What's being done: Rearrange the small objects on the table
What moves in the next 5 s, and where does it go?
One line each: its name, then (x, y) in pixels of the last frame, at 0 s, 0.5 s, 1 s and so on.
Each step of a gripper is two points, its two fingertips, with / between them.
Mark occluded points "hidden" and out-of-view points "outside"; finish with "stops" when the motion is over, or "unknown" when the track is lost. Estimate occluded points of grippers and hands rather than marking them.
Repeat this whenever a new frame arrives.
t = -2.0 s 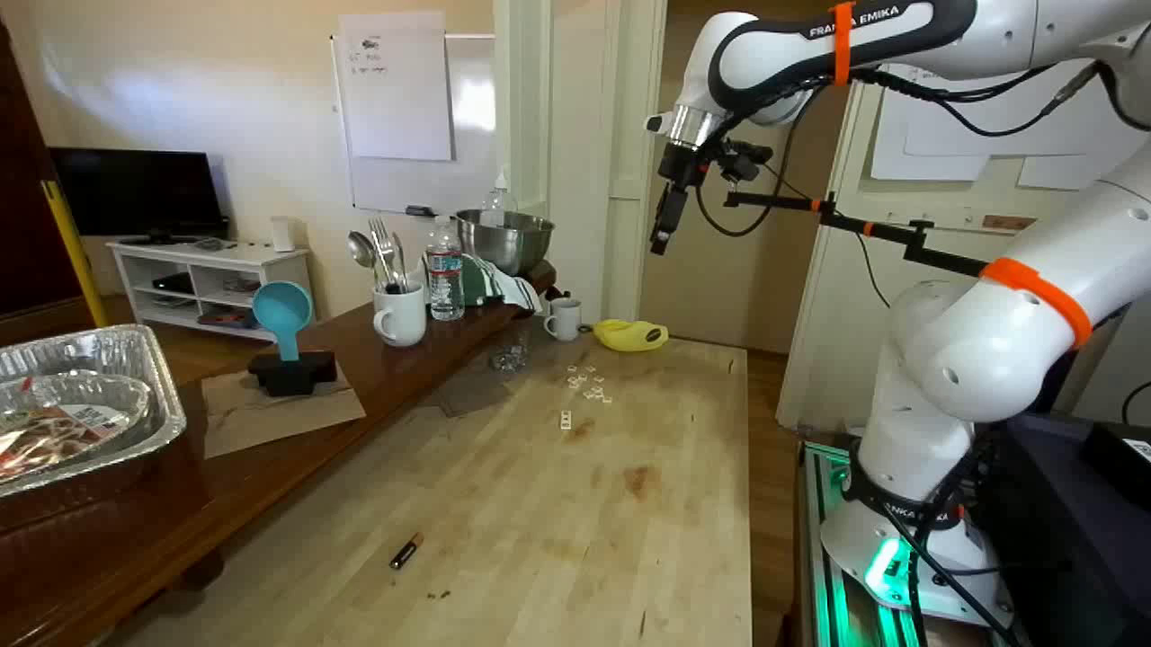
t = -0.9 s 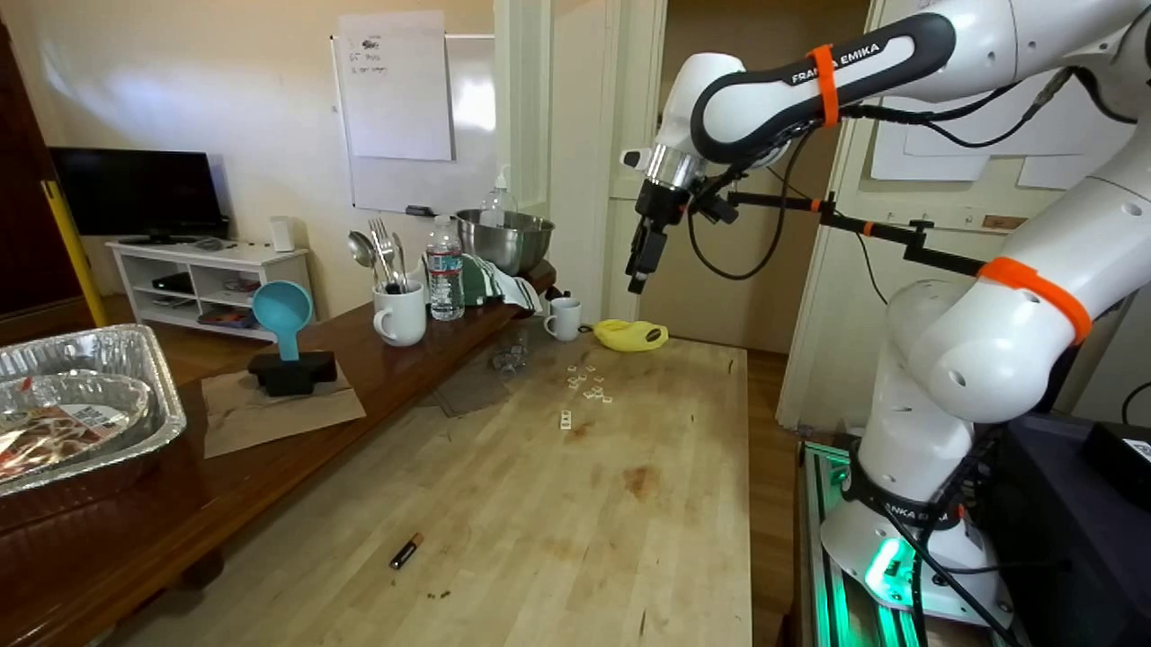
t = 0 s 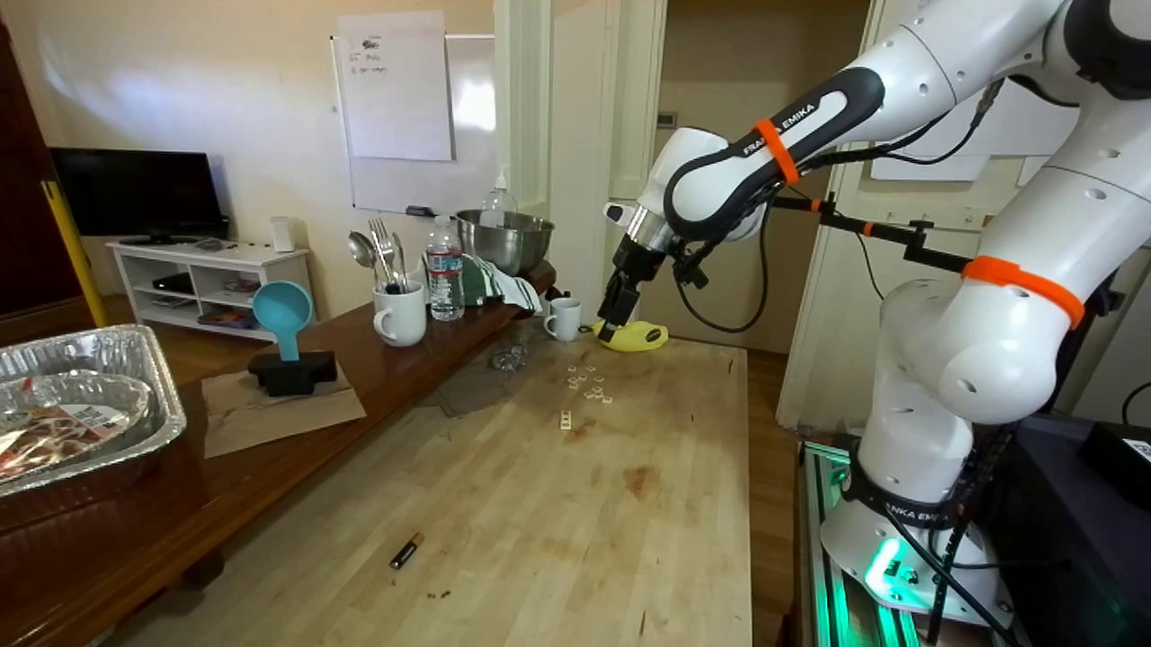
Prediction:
small white letter tile: (565, 426) (565, 426) (565, 426) (565, 426) (565, 426) (565, 426) (565, 426) (562, 427) (554, 427) (543, 422) (545, 412)
gripper: (602, 318)/(604, 340) (601, 332)/(605, 354) (582, 372)/(587, 399) (568, 398)/(571, 419) (569, 416)/(569, 421) (570, 420)/(570, 420) (566, 423)/(566, 423) (562, 425)/(562, 425) (553, 427)/(553, 427) (543, 420)/(543, 420) (546, 409)/(546, 409)

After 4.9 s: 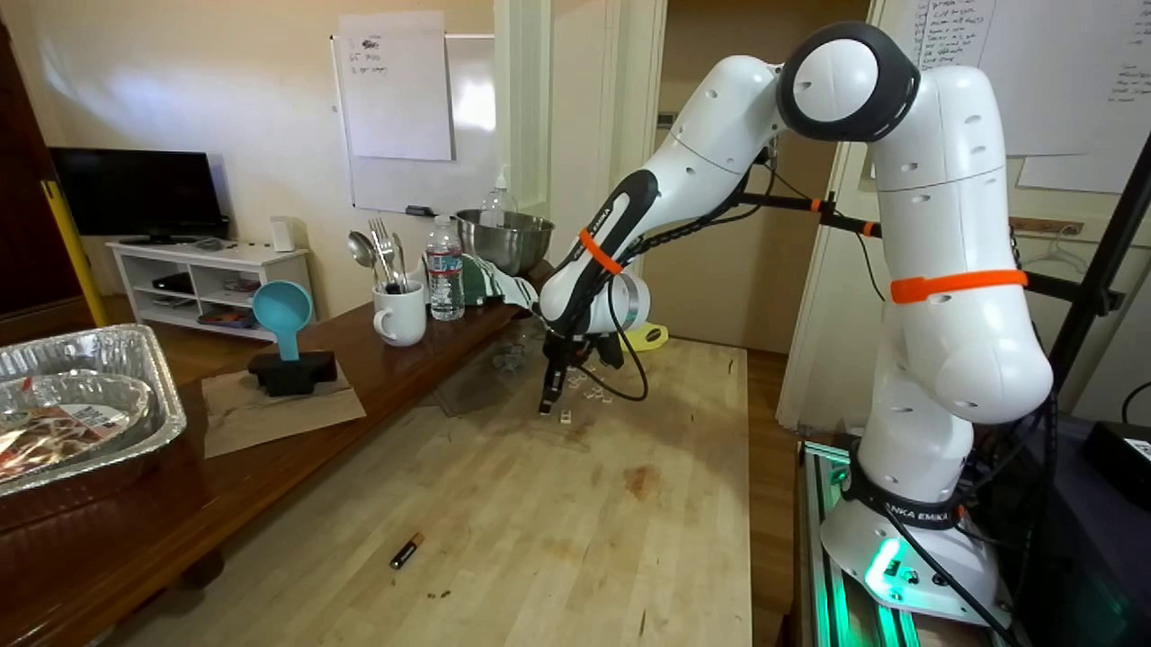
small white letter tile: (543, 413) (558, 400) stops
small white letter tile: (572, 379) hidden (572, 379) (572, 379) (572, 379) (571, 379) (569, 380) (567, 381) (558, 386) (544, 394) (533, 403)
gripper: (544, 411)/(544, 411) (559, 398)/(559, 398) (562, 387)/(562, 387) (568, 373)/(568, 373) (573, 367)/(573, 367) (576, 374)/(576, 375) (572, 377)/(572, 377) (570, 376)/(570, 376) (560, 381)/(560, 381) (545, 389)/(545, 389) (535, 398)/(535, 398)

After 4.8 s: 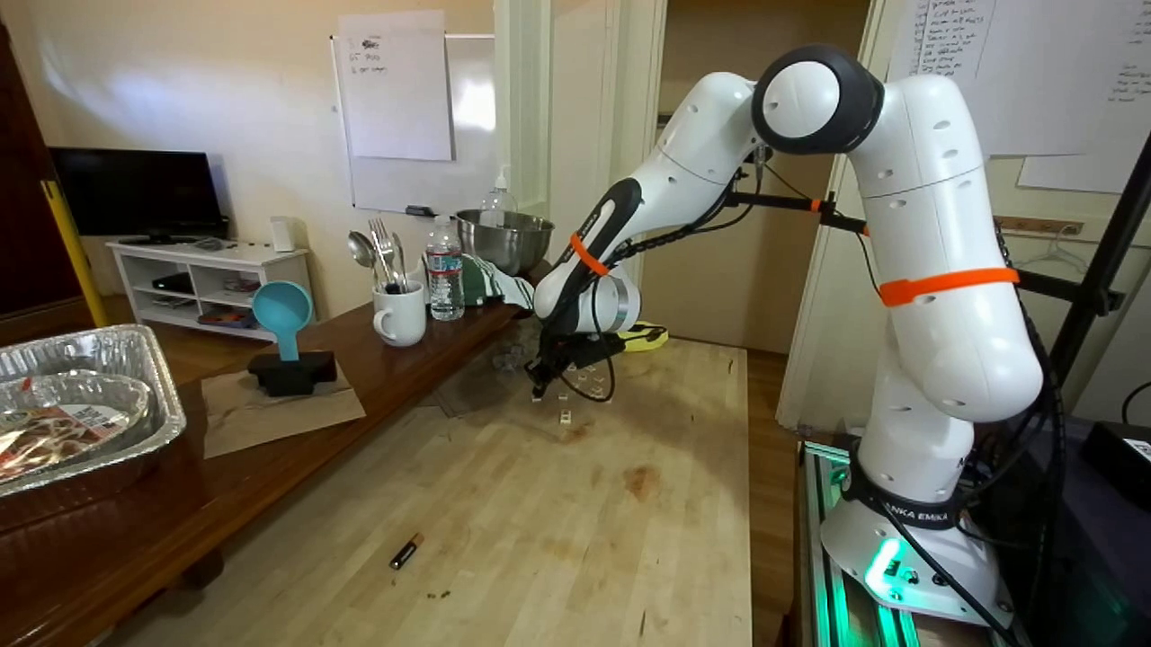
small white letter tile: (536, 399) (530, 409) (527, 420) (530, 424) (530, 424) (530, 424) (530, 424) (530, 424) (534, 426) (542, 429) (551, 432)
gripper: (538, 394)/(538, 395) (530, 405)/(530, 405) (529, 415)/(528, 415) (540, 420)/(539, 420) (543, 414)/(543, 414) (539, 409)/(539, 409) (530, 416)/(530, 416) (527, 420)/(527, 420) (531, 421)/(531, 421) (540, 425)/(540, 425) (551, 426)/(550, 426)

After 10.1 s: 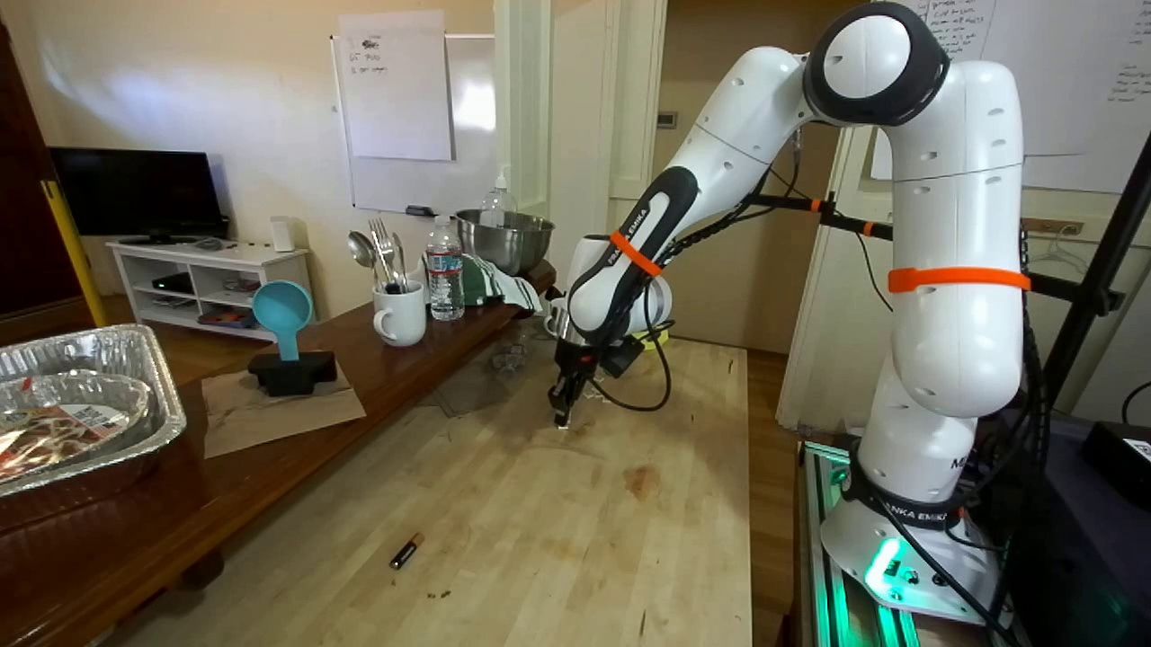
gripper: (561, 423)/(561, 423) (562, 422)/(561, 423) (562, 422)/(562, 422) (562, 422)/(562, 422) (560, 418)/(560, 418) (558, 408)/(558, 408) (567, 392)/(566, 393) (565, 388)/(565, 388) (558, 394)/(558, 394) (563, 389)/(563, 389) (575, 383)/(575, 383)

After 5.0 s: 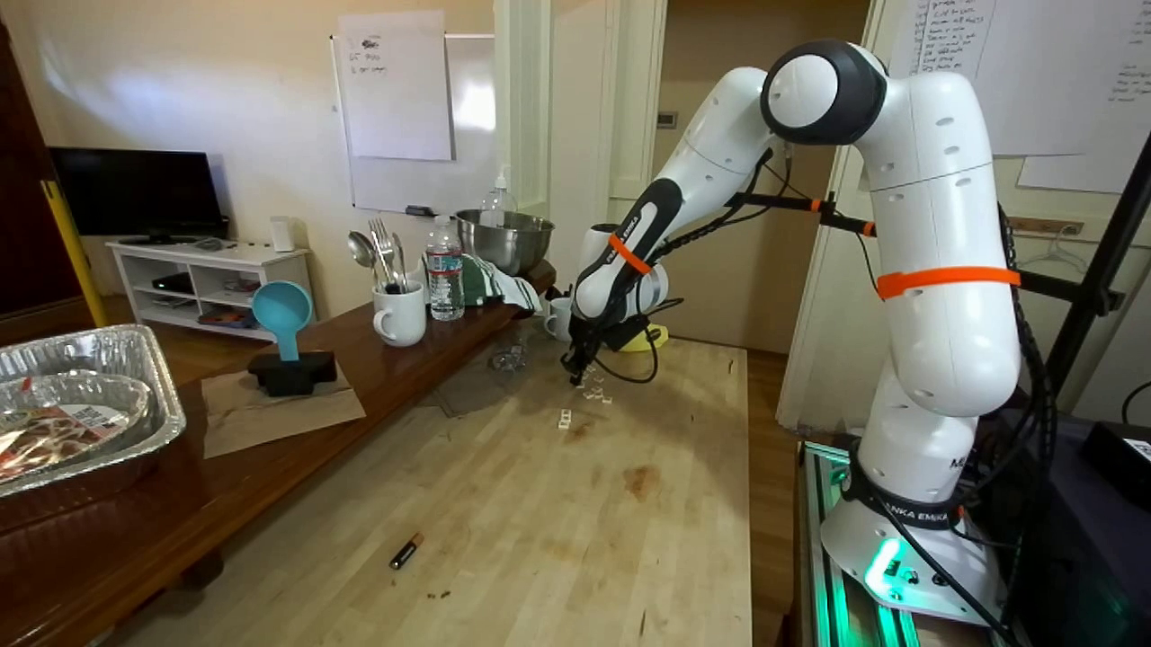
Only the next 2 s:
gripper: (575, 383)/(575, 383) (562, 395)/(561, 395) (558, 400)/(554, 414) (559, 392)/(556, 417) (561, 391)/(558, 416)

